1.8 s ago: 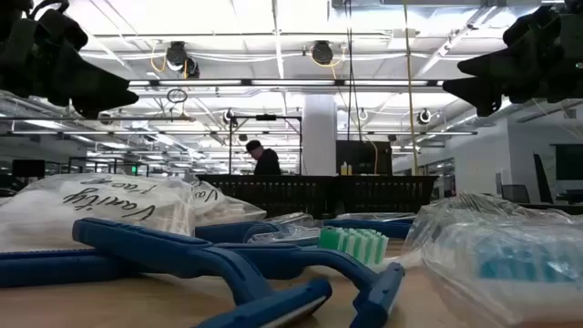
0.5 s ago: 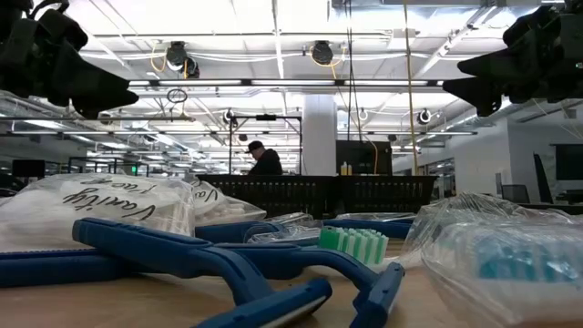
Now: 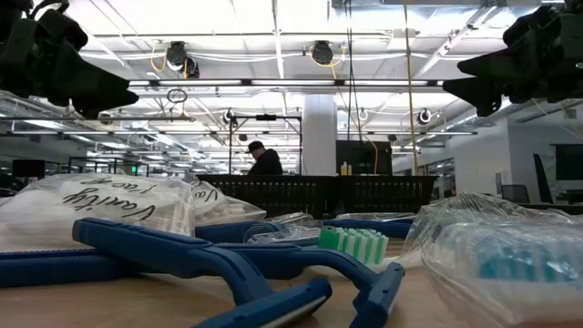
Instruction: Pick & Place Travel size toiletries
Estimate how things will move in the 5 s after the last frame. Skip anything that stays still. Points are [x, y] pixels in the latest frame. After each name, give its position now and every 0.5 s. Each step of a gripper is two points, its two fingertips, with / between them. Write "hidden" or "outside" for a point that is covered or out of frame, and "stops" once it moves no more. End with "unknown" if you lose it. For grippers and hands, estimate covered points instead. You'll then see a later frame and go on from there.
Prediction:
robot's right gripper: [460, 80]/[446, 94] [460, 80]/[446, 94] [460, 79]/[446, 94] [460, 80]/[446, 94] [459, 55]/[446, 82] [449, 58]/[443, 85] [467, 1]/[445, 35] [511, 137]/[478, 150] [524, 218]/[490, 215] [519, 236]/[496, 231] [507, 229]/[501, 228]

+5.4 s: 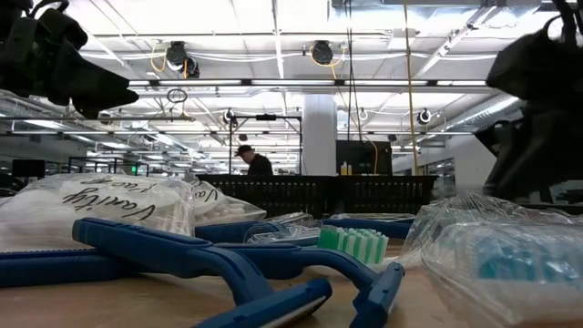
wrapped slim toothbrush: [478, 195] [452, 120] [415, 78] [376, 71] [368, 107] [360, 150] hidden hidden hidden hidden hidden
robot's left gripper: [140, 97]/[131, 85] [140, 97]/[131, 85] [140, 97]/[131, 85] [146, 85]/[140, 71] [156, 81]/[156, 69] [160, 82]/[164, 73] [161, 82]/[164, 73] [161, 94]/[163, 84] [148, 108]/[149, 100] [151, 130]/[153, 122] [151, 129]/[152, 123]
robot's right gripper: [491, 179]/[485, 180] [475, 112]/[469, 115] [425, 83]/[421, 86] [381, 65]/[380, 68] [364, 106]/[365, 107] [359, 152]/[360, 152] [357, 164]/[360, 164] [355, 121]/[358, 123] [391, 76]/[387, 84] [511, 171]/[483, 176] outside/[546, 228]

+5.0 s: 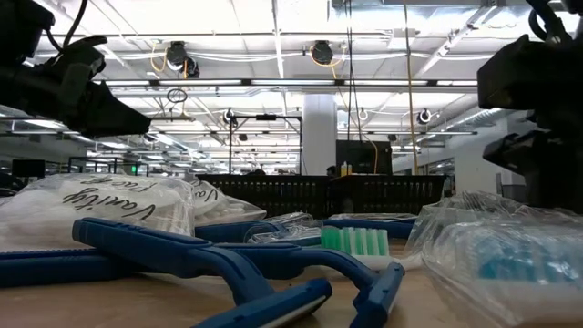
wrapped white toothbrush: hidden hidden [492, 152] [422, 98] [373, 114] [346, 134] [351, 156] [352, 166] hidden hidden hidden
robot's right gripper: outside/[546, 228] [570, 227]/[561, 227] [521, 133]/[513, 138] [413, 102]/[411, 106] [369, 115]/[368, 118] [357, 136]/[357, 137] [365, 158]/[366, 158] [362, 167]/[364, 168] [359, 166]/[364, 167] [364, 110]/[365, 112] [452, 159]/[445, 165]

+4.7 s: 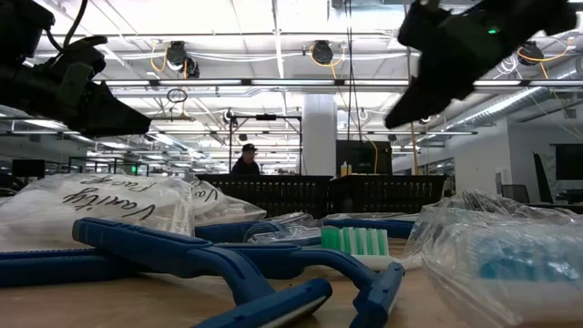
wrapped bamboo toothbrush: hidden hidden hidden hidden hidden hidden [439, 129] [367, 101] [337, 114] [344, 138] [356, 156]
robot's right gripper: [393, 118]/[392, 124] [480, 202]/[470, 204] [478, 226]/[467, 224] [492, 236]/[486, 235] [498, 239]/[491, 238] [494, 185]/[487, 188] [470, 122]/[462, 128] [386, 113]/[384, 116] [353, 119]/[352, 120] [358, 139]/[358, 140] [373, 158]/[374, 158]

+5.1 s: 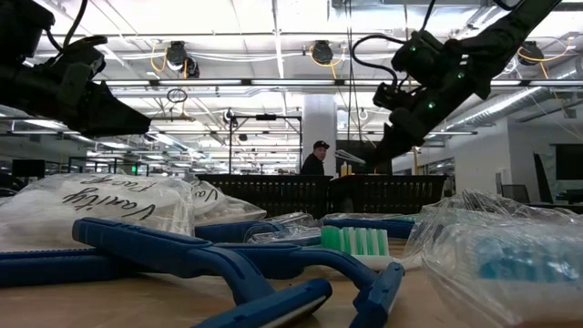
toothbrush in clear wrapper: [385, 219] [385, 219] [385, 219] [385, 219] [385, 219] [385, 219] [385, 219] [385, 219] [393, 218] [401, 217] [405, 216]
robot's right gripper: [372, 157]/[373, 157] [371, 156]/[372, 156] [368, 153]/[371, 154] [346, 118]/[345, 118] [355, 74]/[351, 82] [417, 181]/[401, 180] [440, 211]/[421, 206] [421, 193]/[404, 189] [417, 195]/[403, 191] [439, 219]/[423, 214] [453, 220]/[436, 217]

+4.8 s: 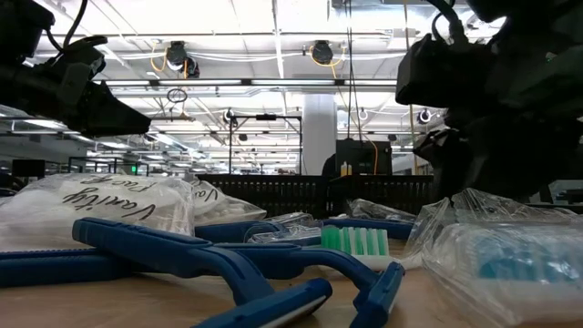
toothbrush in clear wrapper: [406, 216] [404, 217] [402, 217] [397, 217] [401, 196] [411, 161] [410, 124] [369, 93] [346, 131] [351, 155] [349, 162]
robot's right gripper: [458, 223]/[440, 221] [437, 217]/[425, 213] [441, 217]/[429, 215] [446, 254]/[436, 247] [445, 251]/[442, 249] [428, 195]/[424, 195] [405, 109]/[402, 112] [367, 96]/[366, 98] [348, 133]/[349, 133] [357, 146]/[359, 146] [355, 145]/[359, 146]

